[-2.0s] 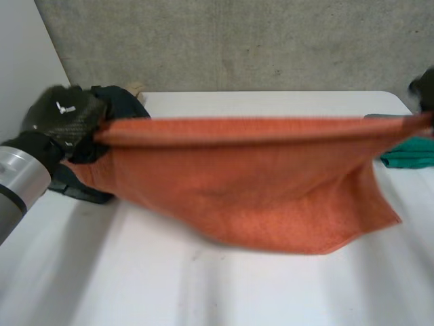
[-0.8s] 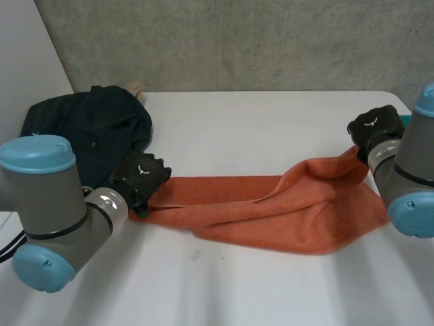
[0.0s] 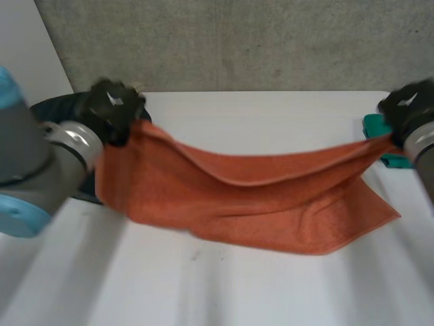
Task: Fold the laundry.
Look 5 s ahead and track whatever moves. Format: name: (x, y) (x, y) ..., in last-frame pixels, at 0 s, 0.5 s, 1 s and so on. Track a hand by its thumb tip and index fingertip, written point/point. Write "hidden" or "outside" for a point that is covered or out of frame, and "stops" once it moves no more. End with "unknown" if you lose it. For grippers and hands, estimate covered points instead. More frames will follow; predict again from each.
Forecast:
orange towel: (241, 196) (244, 120) (248, 44) (260, 134) (253, 197) (250, 128) (250, 73) (252, 173) (247, 201) (243, 182) (246, 189)
left robot hand: (128, 137)/(142, 114) outside outside (107, 142)/(113, 121) (105, 208)/(118, 187) (114, 179)/(128, 160) outside (123, 188)/(133, 165) (108, 199)/(122, 173) (117, 167)/(125, 141) (113, 172)/(121, 133)
right robot hand: (395, 141)/(382, 113) outside outside (411, 128)/(404, 101) (419, 203)/(402, 180) (414, 196)/(395, 171) outside (395, 178)/(381, 152) (400, 187)/(384, 161) (365, 151)/(356, 124) (380, 178)/(362, 130)

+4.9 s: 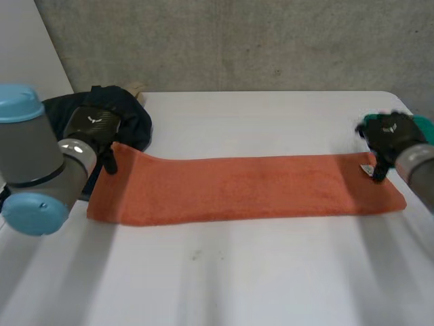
orange towel: (241, 187) (267, 193) (293, 199) (251, 199) (240, 199) (242, 200) (245, 201) (235, 203) (222, 204) (219, 204) (219, 200)
left robot hand: (113, 170)/(119, 134) (117, 177)/(126, 129) (121, 183)/(133, 123) (116, 192)/(131, 129) (178, 195)/(201, 131) (192, 203)/(208, 148) (169, 190)/(185, 125) (188, 193)/(204, 127) (219, 202)/(235, 138) (217, 182)/(246, 114) (216, 167)/(256, 95)
right robot hand: (376, 179)/(358, 130) (396, 171)/(378, 130) (415, 163)/(399, 129) (226, 209)/(207, 188) (273, 234)/(250, 183) (304, 227)/(285, 186) (308, 200)/(291, 168) (291, 197)/(276, 152) (270, 200)/(256, 137) (253, 232)/(233, 170) (241, 249)/(217, 190)

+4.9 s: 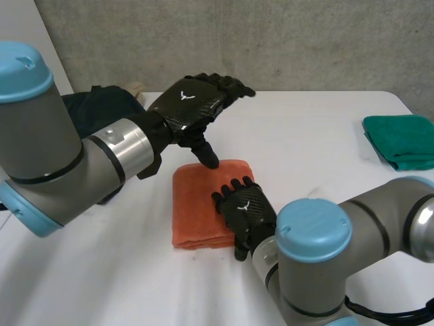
orange towel: (217, 204) (226, 183) (267, 147) (398, 87) (405, 129) stops
dark navy shorts: (83, 143) (83, 143) (83, 143) (83, 143) (83, 143) (83, 143) (85, 140) (131, 148) (239, 179) (239, 179) (241, 183)
left robot hand: (215, 166)/(254, 94) (218, 170)/(261, 99) (222, 172)/(268, 101) (228, 170)/(277, 97) (239, 178)/(290, 104) (179, 144)/(213, 69) (86, 108)/(90, 59) (139, 143)/(151, 117) (256, 168)/(279, 128) (151, 163)/(182, 120) (167, 175)/(186, 146)
right robot hand: (240, 258)/(214, 196) (245, 214)/(228, 166) (282, 161)/(273, 126) (415, 103)/(414, 72) (431, 146)/(429, 114) outside (339, 166)/(314, 97) (344, 210)/(323, 146) (382, 188)/(376, 119) (319, 236)/(305, 177) (332, 153)/(323, 119)

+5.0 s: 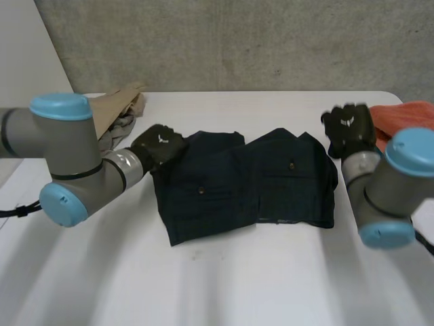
dark navy shorts: (241, 183) (237, 186) (246, 181) (257, 175) (248, 180) (249, 179) (251, 174) (234, 181) (217, 187) (220, 198) (236, 217)
left robot hand: (167, 175)/(186, 146) (158, 167)/(174, 139) (172, 184)/(186, 155) (188, 205)/(205, 165) (165, 194)/(183, 149) (156, 208)/(174, 178) (156, 180)/(170, 156) (150, 129)/(163, 100) (144, 78)/(156, 43) (143, 181)/(157, 120) (144, 247)/(162, 197)
right robot hand: (332, 153)/(323, 119) (327, 187)/(318, 158) (325, 170)/(316, 145) (331, 124)/(322, 83) (314, 176)/(306, 120) (272, 243)/(264, 205) (284, 207)/(275, 173) (289, 154)/(286, 105) (294, 101)/(298, 38) (317, 205)/(286, 166) (343, 242)/(315, 207)

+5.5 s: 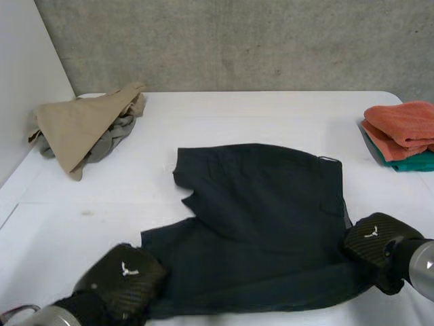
dark navy shorts: (252, 236) (248, 136) (249, 138) (251, 174) (250, 219) (248, 177) (252, 178) (272, 191) (264, 203) (253, 208) (254, 209)
left robot hand: (146, 314)/(166, 275) (145, 104)/(157, 68) (151, 134)/(163, 100) (153, 224)/(171, 189) (149, 259)/(176, 221) (179, 129)/(188, 101) (177, 147)/(192, 98) (172, 160)/(188, 101) (181, 146)/(195, 76) (206, 178)/(217, 125) (229, 175)/(253, 117)
right robot hand: (370, 280)/(343, 248) (350, 106)/(336, 75) (332, 131)/(318, 103) (326, 210)/(309, 182) (352, 258)/(331, 228) (322, 163)/(313, 138) (335, 190)/(321, 157) (320, 178)/(307, 149) (292, 170)/(268, 117) (284, 201)/(262, 144) (298, 211)/(271, 159)

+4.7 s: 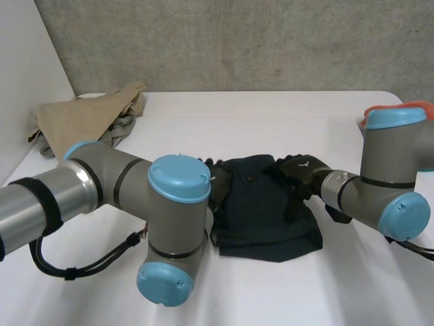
dark navy shorts: (254, 209) (254, 209) (246, 207) (278, 132) (403, 98) (409, 114) stops
beige shorts: (85, 124) (85, 124) (85, 124) (85, 124) (85, 124) (85, 124) (104, 132) (154, 150) (203, 168) (221, 189) (220, 204)
left robot hand: (218, 206)/(228, 167) (235, 154)/(269, 84) (262, 177)/(320, 104) (259, 162)/(313, 88) (266, 147)/(326, 65) (250, 126)/(294, 44) (224, 90)/(244, 17) (240, 110)/(257, 59) (255, 131)/(270, 102) (209, 150)/(226, 115) (157, 161)/(178, 112)
right robot hand: (289, 219)/(273, 170) (304, 206)/(271, 152) (279, 251)/(252, 196) (305, 137)/(295, 103) (433, 114)/(429, 83) outside (384, 85)/(390, 21) (367, 131)/(365, 66) (350, 177)/(340, 111) (328, 219)/(305, 153) (311, 243)/(281, 177)

